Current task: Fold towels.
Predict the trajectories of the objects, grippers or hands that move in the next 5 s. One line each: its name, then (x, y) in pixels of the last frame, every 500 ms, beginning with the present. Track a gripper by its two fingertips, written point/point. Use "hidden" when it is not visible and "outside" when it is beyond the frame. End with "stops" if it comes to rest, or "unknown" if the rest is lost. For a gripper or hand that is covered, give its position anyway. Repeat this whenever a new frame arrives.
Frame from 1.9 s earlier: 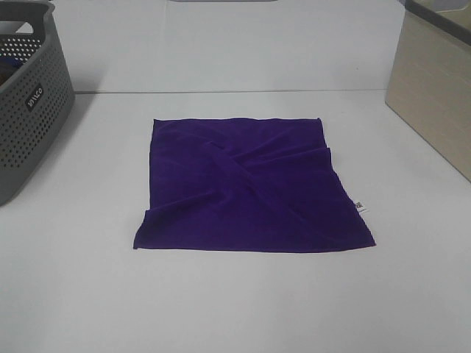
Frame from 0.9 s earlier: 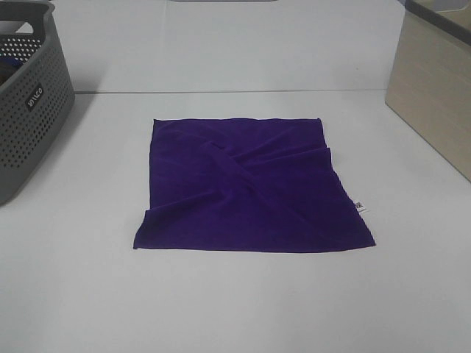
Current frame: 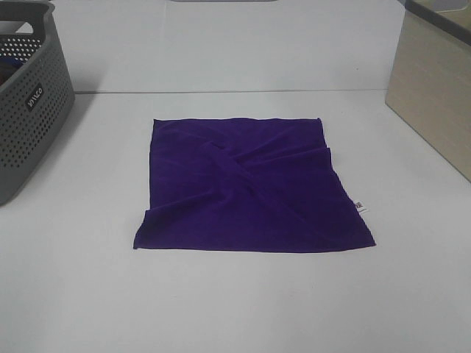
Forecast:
purple towel: (248, 188) (248, 188) (248, 188) (248, 188) (248, 188) (248, 188) (248, 188) (248, 188) (246, 187) (243, 184) (240, 181)
left gripper: outside outside (79, 203)/(10, 207) (120, 207)/(61, 211) (148, 208)/(94, 221) (158, 208)/(106, 225) (160, 209)/(109, 226) (175, 211)/(126, 227) (186, 212)/(144, 223) (176, 213)/(151, 221) (166, 215)/(158, 218)
right gripper: outside outside outside (429, 170)/(470, 193) (410, 188)/(447, 216) (378, 190)/(412, 220) (366, 190)/(400, 219) (342, 195)/(377, 223) (320, 203)/(353, 221) (325, 207)/(345, 218) (330, 212)/(337, 215)

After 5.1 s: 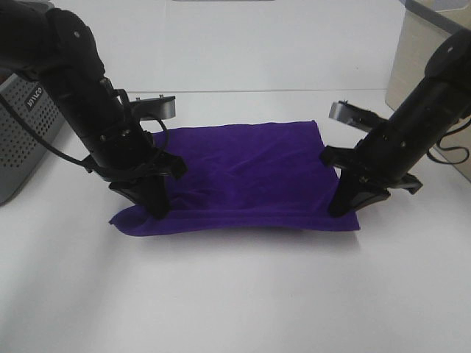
purple towel: (239, 181) (236, 164) (233, 147) (231, 142) (231, 146) (231, 147) (231, 148) (231, 148) (232, 148) (243, 147) (240, 148)
left gripper: (164, 215)/(159, 218) (164, 180)/(159, 182) (164, 145)/(158, 147) (169, 134)/(163, 136) (174, 138)/(161, 140) (177, 140)/(145, 141) (160, 144)/(122, 150) (138, 148)/(97, 160) (148, 145)/(111, 163) (193, 150)/(150, 159) (167, 160)/(157, 163)
right gripper: (330, 213)/(336, 215) (319, 168)/(325, 170) (308, 124)/(313, 126) (302, 113)/(307, 115) (300, 121)/(311, 123) (296, 126)/(324, 128) (318, 112)/(356, 111) (346, 94)/(393, 89) (349, 96)/(398, 90) (352, 100)/(400, 94) (354, 102)/(402, 97)

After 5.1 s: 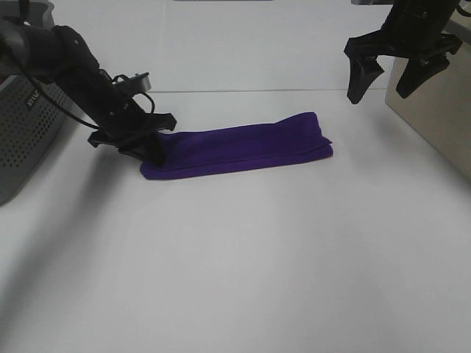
purple towel: (239, 149) (231, 147) (222, 146) stops
left gripper: (163, 162)/(158, 164) (191, 150)/(186, 152) (219, 137)/(213, 139) (210, 109)/(197, 109) (177, 71)/(150, 66) (143, 32)/(104, 24) outside outside outside outside outside
right gripper: (354, 102)/(403, 97) (357, 82)/(407, 78) (360, 62)/(412, 60) (360, 49)/(414, 49) (360, 42)/(414, 43) (359, 35)/(414, 37) (380, 11)/(431, 17) outside outside outside outside

